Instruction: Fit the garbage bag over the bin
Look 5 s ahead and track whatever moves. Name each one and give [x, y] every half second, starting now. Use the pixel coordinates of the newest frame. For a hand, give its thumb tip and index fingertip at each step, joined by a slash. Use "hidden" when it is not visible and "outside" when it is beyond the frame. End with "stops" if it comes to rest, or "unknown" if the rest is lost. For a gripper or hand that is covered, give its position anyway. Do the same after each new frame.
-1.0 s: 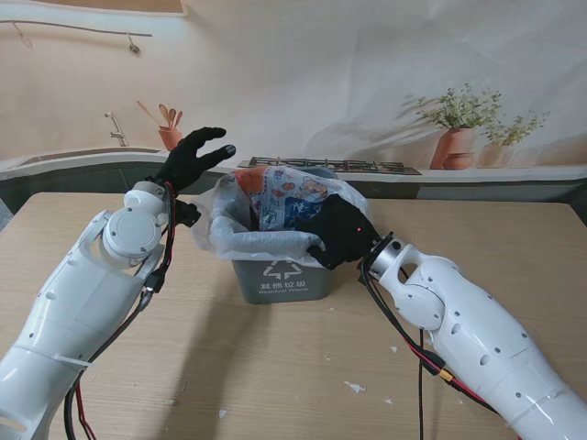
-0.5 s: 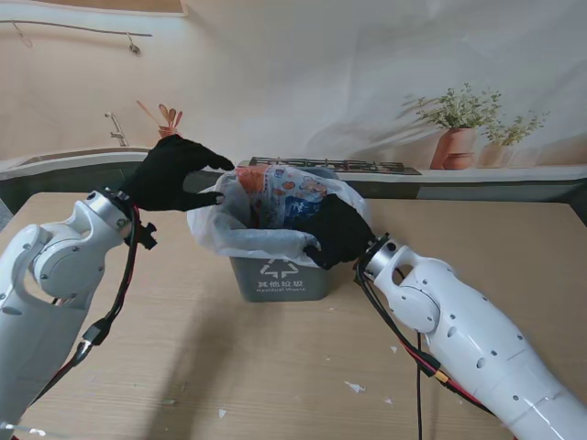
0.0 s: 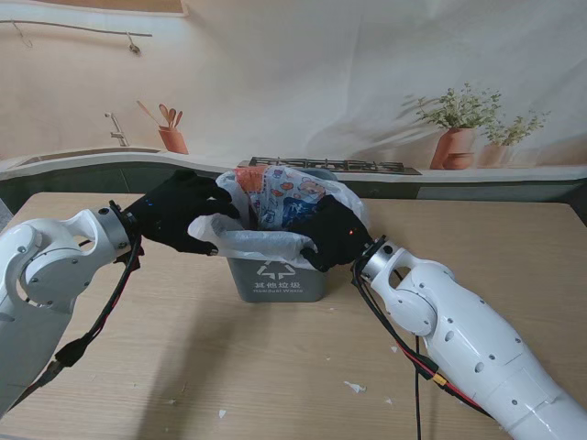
white printed plastic garbage bag: [279, 218] [281, 219] [283, 220] [284, 220] [285, 220] [285, 218] stops
left hand: [215, 251]/[238, 215] [222, 253]/[238, 226] [227, 248]/[237, 228] [229, 249]/[239, 229] [230, 249]/[240, 229] [232, 249]/[242, 229] [234, 249]/[243, 229] [234, 249]/[244, 229] [236, 251]/[245, 229] [238, 255]/[248, 228] [243, 247]/[256, 200]
right hand: [303, 252]/[290, 227] [301, 254]/[287, 227] [303, 252]/[288, 221] [328, 216]/[327, 186] [342, 199]/[352, 184] [344, 199]/[354, 187] [345, 201]/[352, 188] [353, 214]/[350, 197] [355, 203]/[354, 186] [357, 181]/[360, 165] [360, 173]/[361, 153]

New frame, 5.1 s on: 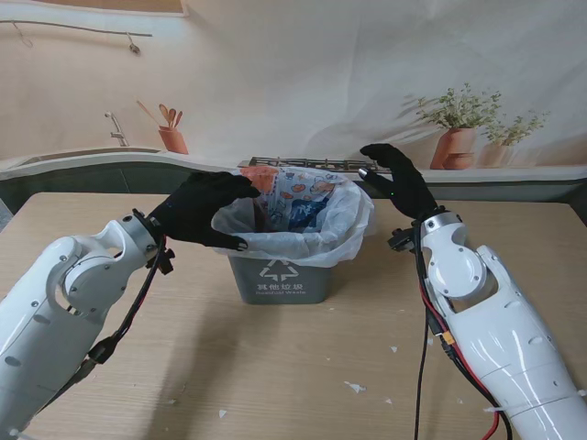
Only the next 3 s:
left hand: [244, 246]/[258, 193] [215, 224]/[219, 155] [201, 260]/[199, 195] [211, 296]/[206, 239] [228, 317]/[222, 266] [237, 324]/[230, 278] [240, 323]/[234, 278]
right hand: [360, 171]/[361, 150] [360, 177]/[351, 146] [360, 231]/[349, 193] [346, 279]/[336, 238] [326, 306]/[318, 267] [316, 316]/[308, 281] [318, 316]/[311, 281]

